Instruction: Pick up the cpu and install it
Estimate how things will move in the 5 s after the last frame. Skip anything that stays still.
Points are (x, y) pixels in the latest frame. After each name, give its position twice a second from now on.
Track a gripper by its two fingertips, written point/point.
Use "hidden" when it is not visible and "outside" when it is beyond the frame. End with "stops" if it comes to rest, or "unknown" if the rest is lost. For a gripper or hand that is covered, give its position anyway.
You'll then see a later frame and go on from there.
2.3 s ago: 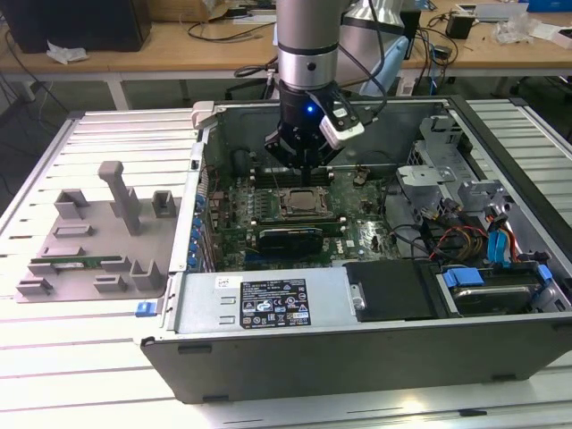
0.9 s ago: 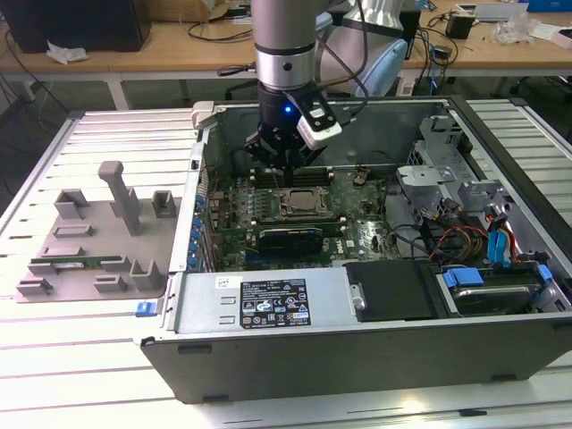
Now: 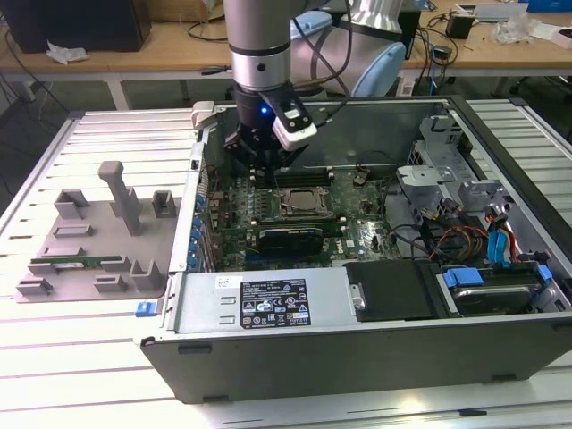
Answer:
metal CPU socket lever: (273, 175) (273, 175) (273, 175) (273, 175) (273, 175) (278, 176) (284, 178) (290, 179) (296, 181) stops
gripper: (272, 188)/(271, 188) (266, 187)/(266, 187) (265, 181)/(265, 181) (262, 172)/(261, 172) (261, 169)/(261, 169) (265, 169)/(264, 169) (278, 168)/(278, 168) (289, 168)/(289, 168) (291, 169)/(290, 169) (296, 169)/(296, 169) (298, 172)/(298, 172)

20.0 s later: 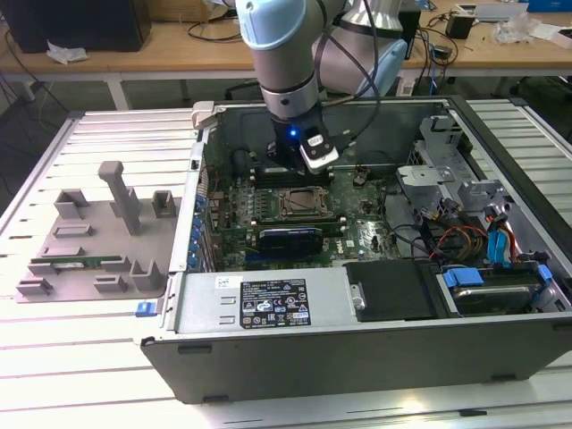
gripper: (312, 183)/(312, 183) (314, 190)/(314, 190) (316, 194)/(315, 194) (310, 195)/(309, 195) (302, 197)/(301, 197) (302, 195)/(301, 195) (302, 190)/(302, 190) (302, 188)/(302, 188) stops

